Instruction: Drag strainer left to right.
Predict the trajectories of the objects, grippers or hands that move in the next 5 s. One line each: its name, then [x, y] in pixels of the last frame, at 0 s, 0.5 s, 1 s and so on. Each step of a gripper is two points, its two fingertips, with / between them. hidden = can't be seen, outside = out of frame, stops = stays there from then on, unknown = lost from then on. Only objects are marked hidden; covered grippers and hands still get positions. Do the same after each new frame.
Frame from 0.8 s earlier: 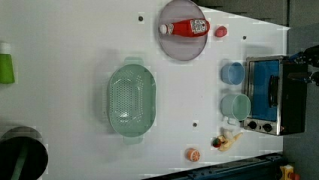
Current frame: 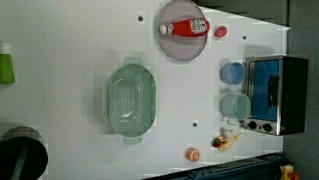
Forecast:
green strainer: [131, 100] [131, 100] [131, 100] [131, 100] [133, 100] [144, 99] [155, 98] [167, 97] [183, 97] [199, 97] [207, 99]
robot gripper: outside outside [160, 98]/[177, 120] [147, 94]/[157, 118] [136, 95]/[141, 118] [148, 91]/[152, 114] [160, 88]/[163, 110] [174, 85]/[175, 107] [190, 84]/[191, 105] [207, 84]/[207, 104] [214, 86]/[214, 106]

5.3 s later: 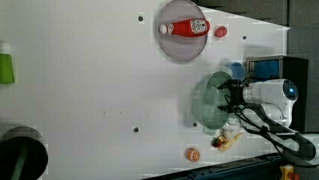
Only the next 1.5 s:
robot gripper: [217, 88]/[218, 107] [226, 84]/[231, 104] [266, 83]/[272, 106] [287, 93]/[297, 114]

